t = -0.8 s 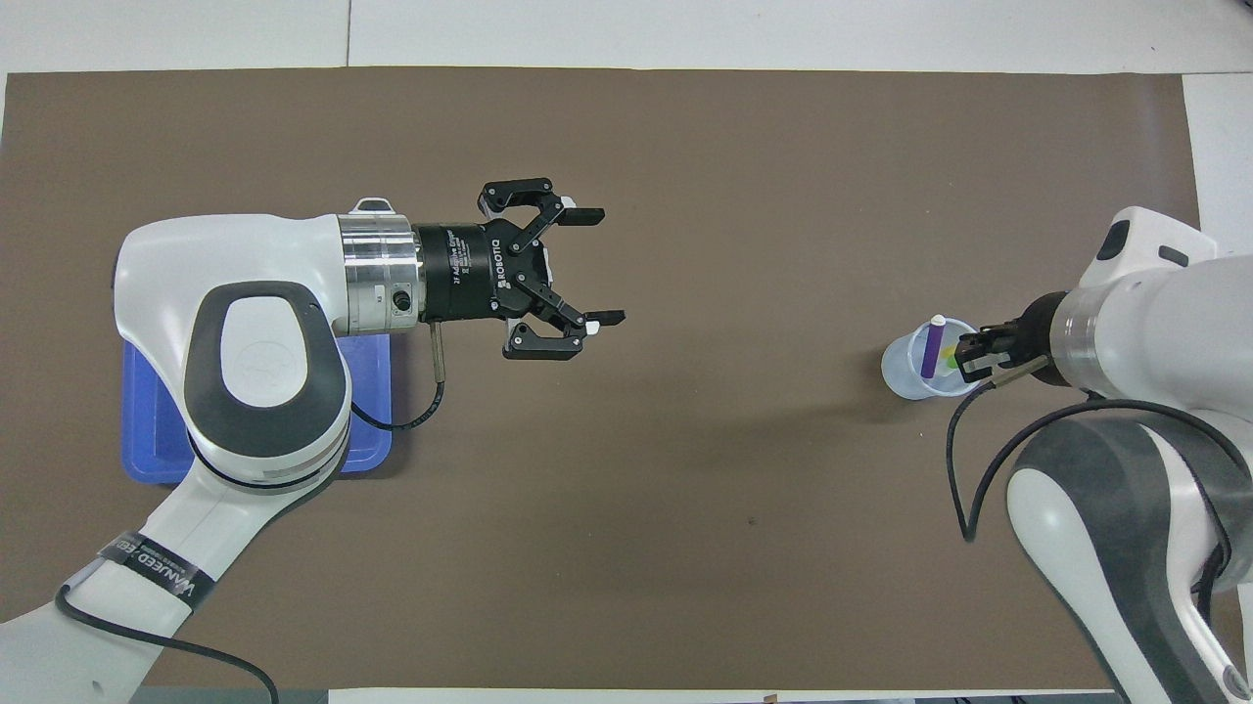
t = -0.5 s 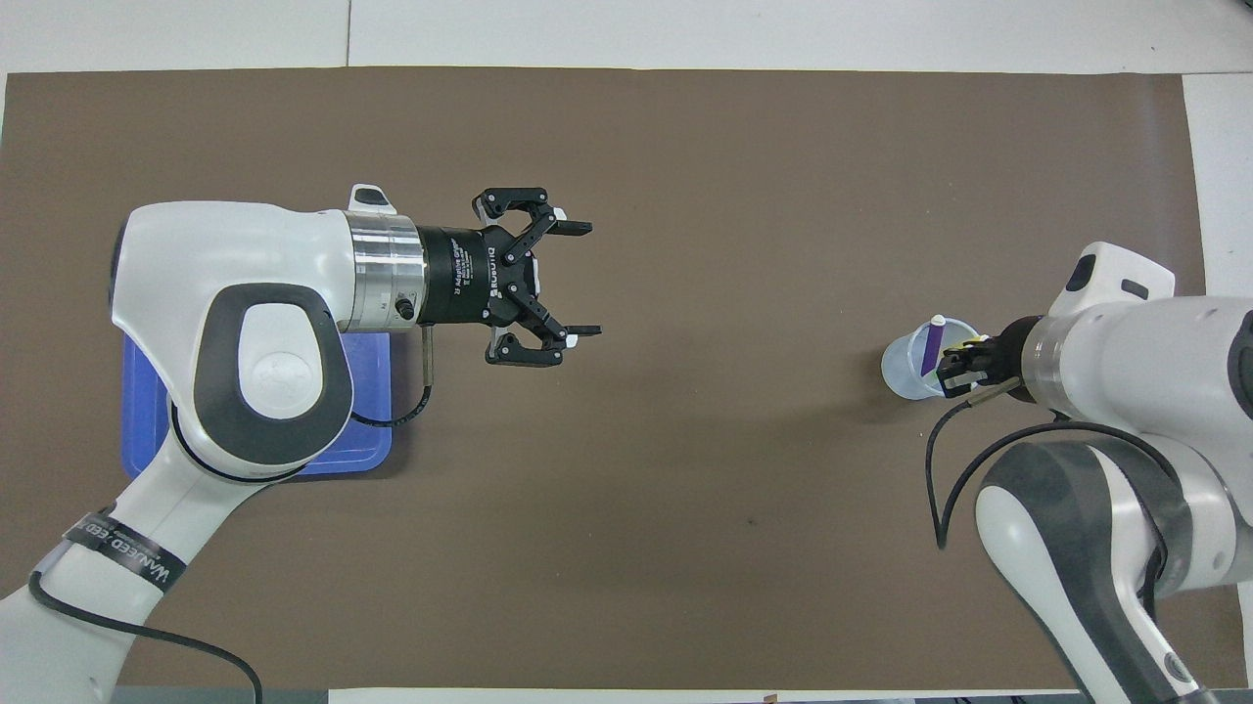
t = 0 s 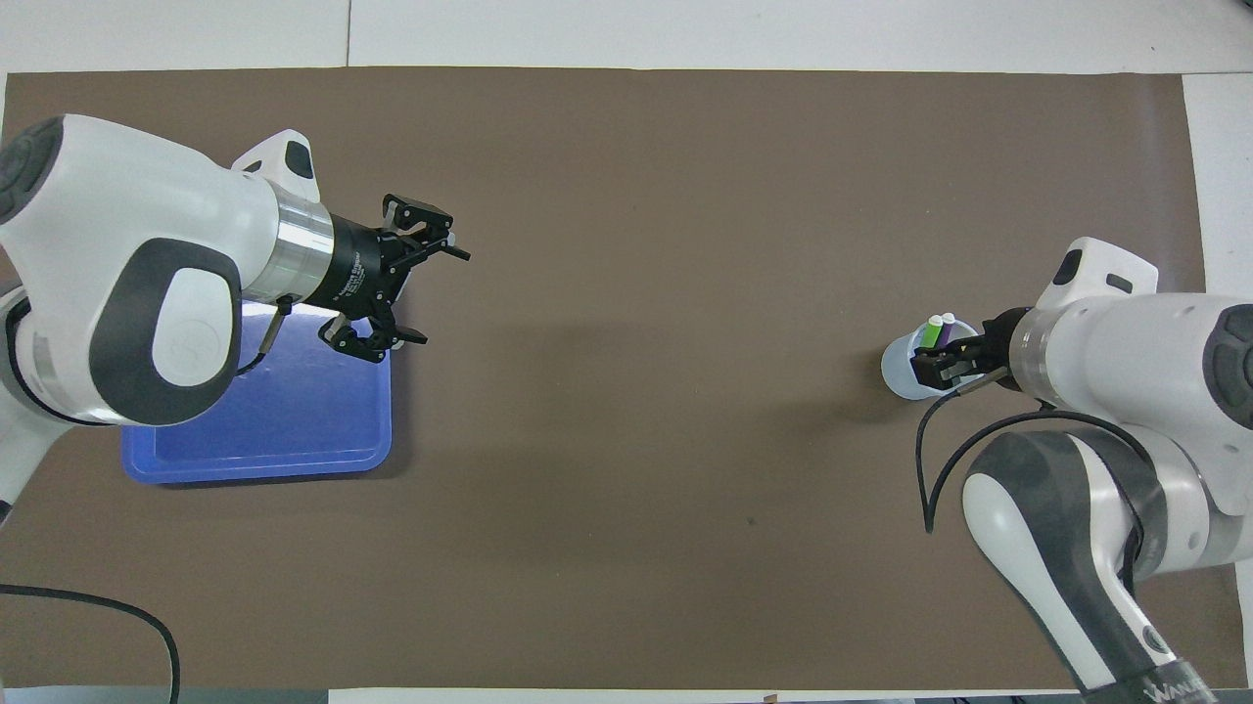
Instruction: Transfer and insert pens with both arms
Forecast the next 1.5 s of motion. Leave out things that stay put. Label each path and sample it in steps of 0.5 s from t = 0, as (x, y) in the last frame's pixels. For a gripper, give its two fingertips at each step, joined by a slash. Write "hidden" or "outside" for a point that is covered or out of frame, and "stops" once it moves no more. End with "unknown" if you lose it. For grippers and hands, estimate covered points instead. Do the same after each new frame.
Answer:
robot's left gripper: (464, 257)/(426, 334) (324, 303)/(243, 348) (214, 361)/(103, 364) (227, 349)/(120, 344)
robot's right gripper: (980, 337)/(924, 360) (1044, 294)/(957, 319) (1142, 274)/(1035, 286) (1160, 297)/(1050, 308)

